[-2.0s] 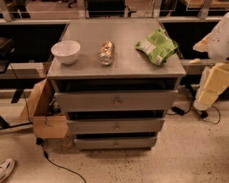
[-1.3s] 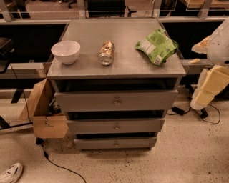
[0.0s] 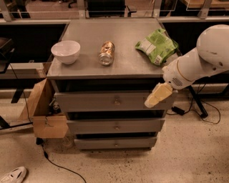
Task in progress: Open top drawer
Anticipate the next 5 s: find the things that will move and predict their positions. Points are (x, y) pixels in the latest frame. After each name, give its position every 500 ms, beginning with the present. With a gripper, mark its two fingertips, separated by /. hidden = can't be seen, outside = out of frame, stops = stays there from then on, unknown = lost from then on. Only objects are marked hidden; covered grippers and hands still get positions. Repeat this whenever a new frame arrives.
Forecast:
robot gripper: (162, 69)/(147, 105) (156, 74)/(144, 111) (150, 84)/(142, 119) (144, 89)/(135, 121) (141, 91)/(132, 121) (140, 90)/(130, 120) (138, 86)/(127, 117) (136, 86)/(125, 116) (135, 86)/(123, 115) (133, 88)/(124, 110) (132, 90)/(126, 104)

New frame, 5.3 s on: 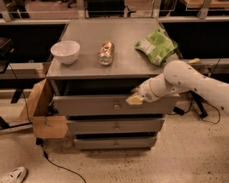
grey top drawer: (116, 84) (117, 87) (117, 89) (117, 90) (117, 90) (117, 90) (117, 90) (117, 93) (117, 97) (117, 98) (117, 101)
robot gripper: (131, 91)/(127, 101) (131, 95)/(128, 103) (131, 99)/(129, 105) (131, 100)/(130, 106) (140, 97)/(133, 115) (149, 95)/(138, 126) (151, 97)/(141, 127) (149, 103)/(144, 118) (148, 108)/(146, 118) (150, 111)/(149, 120) (152, 114)/(150, 123)

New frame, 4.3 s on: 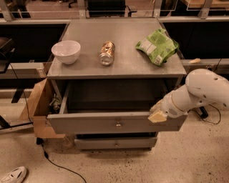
grey top drawer: (117, 98) (117, 100) (117, 101) (117, 101) (117, 101) (117, 101) (117, 102) (117, 106) (117, 109) (118, 111) (118, 112)
robot gripper: (150, 110)/(148, 119) (151, 113)/(150, 122) (156, 112)/(153, 127) (163, 108)/(158, 134) (170, 104)/(163, 140) (169, 109)/(164, 143) (169, 114)/(165, 142) (169, 121)/(167, 136) (168, 126)/(168, 137) (166, 128)/(166, 142) (168, 129)/(173, 153)

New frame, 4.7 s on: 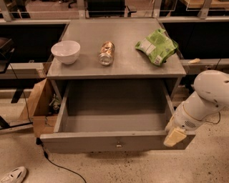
grey top drawer: (118, 112) (118, 112) (118, 112) (118, 112) (118, 112) (118, 113) (118, 115) (118, 118) (118, 121) (118, 125) (118, 127)
robot gripper: (166, 129)/(166, 144) (169, 129)/(177, 157) (173, 128)/(188, 170) (174, 128)/(193, 177) (171, 128)/(184, 173) (169, 129)/(177, 168) (168, 133)/(173, 160) (167, 136)/(170, 151) (169, 141)/(172, 152) (174, 146)/(178, 158) (181, 151)/(190, 169)

